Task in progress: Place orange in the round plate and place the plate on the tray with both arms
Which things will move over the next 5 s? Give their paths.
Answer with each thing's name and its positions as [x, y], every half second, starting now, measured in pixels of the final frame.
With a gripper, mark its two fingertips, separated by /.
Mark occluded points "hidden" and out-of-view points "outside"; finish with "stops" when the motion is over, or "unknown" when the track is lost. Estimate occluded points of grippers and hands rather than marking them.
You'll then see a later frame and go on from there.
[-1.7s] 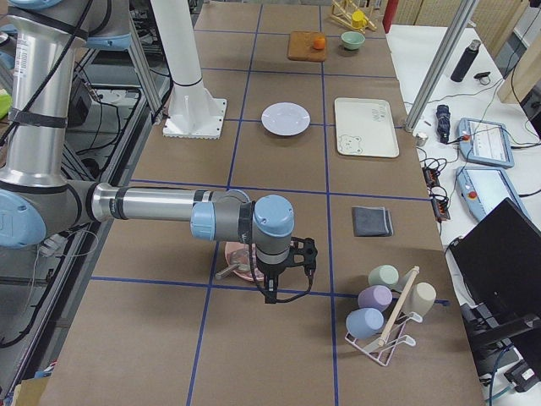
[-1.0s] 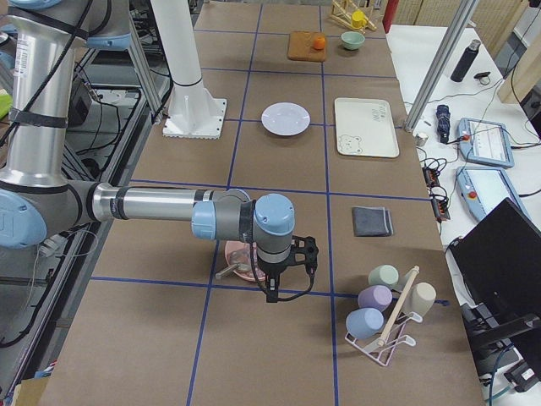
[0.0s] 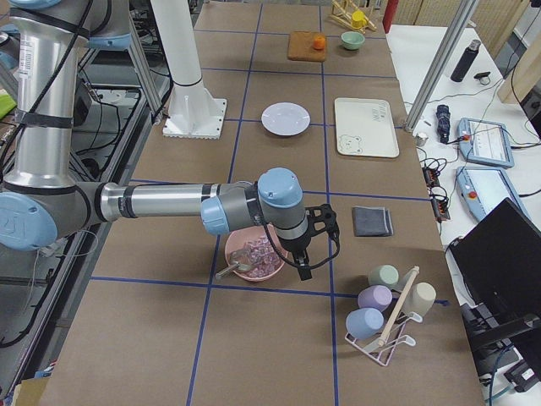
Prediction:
orange: [319, 43] [319, 43] [319, 43] [319, 43] [319, 43] [319, 43] [319, 43] [319, 43] [319, 43] [320, 41] [327, 26]
robot's left gripper: outside outside outside outside [320, 10]/[316, 16] [320, 23]/[316, 31] [323, 33]/[319, 41] [323, 38]/[320, 46] [322, 41]/[318, 49] [322, 40]/[318, 46] [329, 24]/[327, 30]
robot's right gripper: [301, 245]/[310, 273] [302, 232]/[314, 259] [312, 200]/[318, 228] [309, 170]/[309, 194] [300, 164]/[297, 185] [293, 164]/[291, 182] [292, 164]/[290, 182] [292, 164]/[290, 182] [293, 166]/[291, 184] [295, 162]/[294, 180] [303, 141]/[302, 160]

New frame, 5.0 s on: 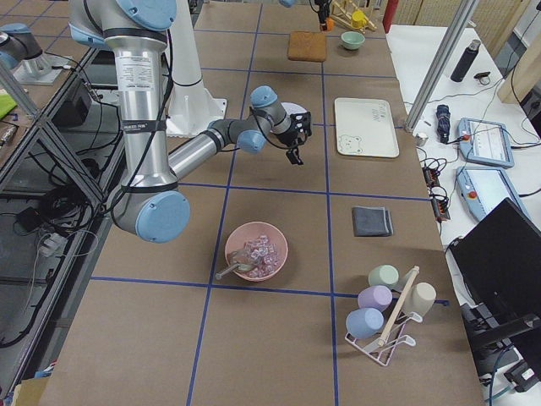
orange: [327, 25] [315, 52] [302, 80] [292, 97] [287, 105] [289, 113] [290, 116] stops
robot's left gripper: [329, 25]/[327, 30] [322, 47]/[321, 54] [303, 84]/[304, 91] [290, 97]/[290, 106] [288, 105]/[288, 113] [292, 110]/[293, 119] [297, 102]/[296, 112] [318, 69]/[314, 79] [335, 25]/[329, 35] [323, 2]/[321, 10] outside
robot's right gripper: [302, 142]/[302, 161] [299, 128]/[299, 146] [293, 123]/[291, 142] [286, 133]/[283, 151] [280, 137]/[277, 155] [279, 136]/[276, 154] [279, 134]/[276, 152] [279, 125]/[274, 143] [273, 119]/[266, 137] [271, 112]/[263, 130] [273, 114]/[263, 131]

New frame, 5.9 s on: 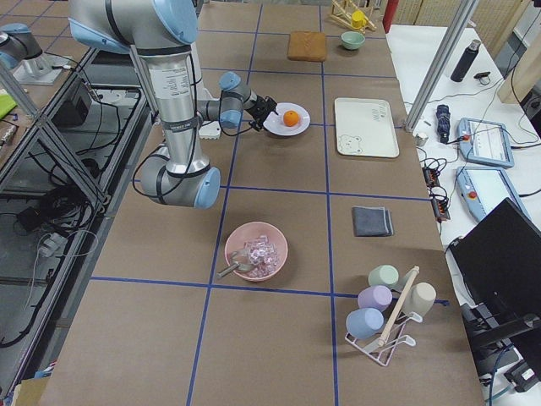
orange: [291, 118] [292, 117] [293, 117] [293, 116] [294, 115] [295, 113] [296, 111] [296, 108] [298, 104] [301, 97] [323, 99]
white round plate: [286, 118] [287, 118] [288, 117] [289, 117] [290, 116] [291, 114] [292, 111] [292, 108] [294, 104] [298, 97] [319, 98]
robot's right gripper: [277, 117]/[267, 131] [281, 119]/[271, 132] [281, 122]/[273, 133] [281, 121]/[273, 132] [281, 122]/[274, 131] [279, 123]/[276, 127] [279, 115]/[278, 117] [281, 110]/[280, 111] [283, 102]/[283, 103] [290, 92]/[289, 93] [309, 90]/[309, 91]

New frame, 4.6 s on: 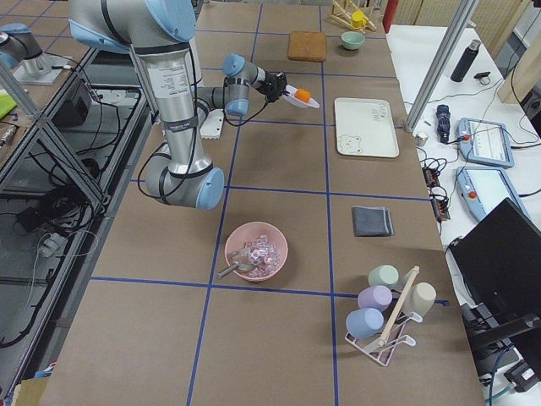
orange: [302, 96] [326, 99] [350, 102] [369, 106] [372, 115] [373, 122] [370, 122] stops
white round plate: [298, 96] [322, 99] [345, 101] [363, 104] [365, 113] [366, 120] [364, 120] stops
robot's right gripper: [291, 91]/[291, 92] [313, 91]/[313, 92] [344, 97]/[343, 98] [356, 105]/[355, 106] [355, 111]/[355, 111] [355, 113]/[353, 114] [353, 102]/[342, 115] [336, 97]/[324, 112] [323, 117]/[317, 132] [322, 146]/[324, 163] [319, 194]/[327, 216]

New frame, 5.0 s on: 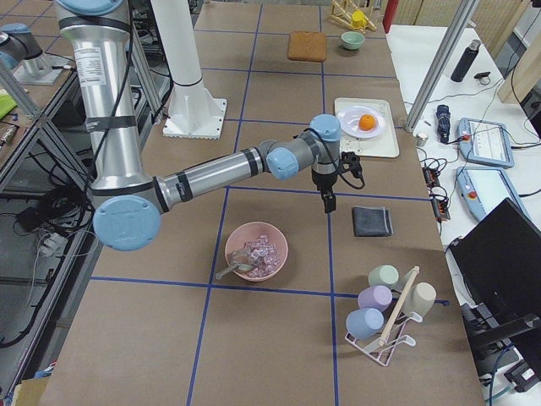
robot's right gripper: [319, 192]/[327, 213] [305, 228]/[314, 254] [290, 253]/[301, 281] [279, 257]/[287, 286] [273, 261]/[280, 291] [272, 268]/[279, 298] [274, 265]/[282, 294] [274, 263]/[283, 292] [275, 261]/[283, 290] stops

